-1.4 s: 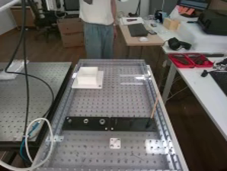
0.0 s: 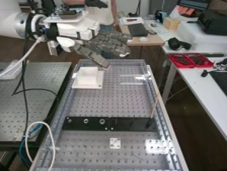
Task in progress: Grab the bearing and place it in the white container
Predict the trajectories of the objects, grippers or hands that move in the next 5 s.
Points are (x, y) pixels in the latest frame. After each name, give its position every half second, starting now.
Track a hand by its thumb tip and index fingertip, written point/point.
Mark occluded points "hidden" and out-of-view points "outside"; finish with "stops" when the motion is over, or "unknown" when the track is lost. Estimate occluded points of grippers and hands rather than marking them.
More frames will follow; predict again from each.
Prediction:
five-fingered robot hand: (107, 50)/(132, 37) (96, 90)/(121, 78) (94, 111)/(111, 104) (95, 121)/(107, 116) (97, 122)/(107, 120) (98, 123)/(107, 121) (99, 123)/(107, 122) (99, 123)/(107, 121) (99, 123)/(107, 120) stops
human hand, black glove on the left: (101, 5)/(108, 6) (100, 16)/(106, 17) (100, 23)/(105, 25) (101, 28)/(106, 30) (102, 30)/(107, 31) (102, 31)/(107, 33) (102, 31)/(108, 33) stops

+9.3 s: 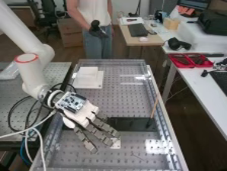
five-fingered robot hand: (100, 122)/(106, 120) (100, 119)/(106, 117) (100, 96)/(106, 92) (97, 81)/(103, 77) (94, 66)/(99, 63) (91, 60)/(96, 58) (89, 67)/(94, 65) (87, 71)/(93, 66) (88, 58)/(99, 52) (91, 43)/(106, 36) (98, 32)/(115, 23)
human hand, black glove on the left: (103, 34)/(108, 36) (104, 30)/(109, 32) (102, 21)/(107, 22) (98, 17)/(104, 18) (94, 14)/(100, 14) (92, 15)/(97, 16) (91, 21)/(96, 22) (91, 20)/(97, 21) outside outside outside
human hand, bare on the right: (112, 35)/(113, 38) (112, 34)/(113, 38) (112, 33)/(112, 37) (109, 34)/(110, 38) (106, 35)/(107, 39) (102, 34)/(104, 38) (102, 33)/(104, 36) (102, 32)/(104, 35) (118, 31)/(123, 32) (129, 30)/(137, 29) (130, 30)/(137, 30)

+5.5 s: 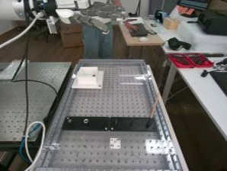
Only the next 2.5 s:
five-fingered robot hand: (105, 21)/(124, 10) (105, 20)/(124, 10) (105, 19)/(123, 9) (106, 18)/(125, 7) (107, 15)/(126, 4) (106, 12)/(126, 1)
human hand, bare on the right: (130, 31)/(138, 31) (130, 31)/(138, 30) (130, 31)/(138, 30) (140, 28)/(147, 28) (147, 28)/(153, 28) (148, 30)/(154, 30)

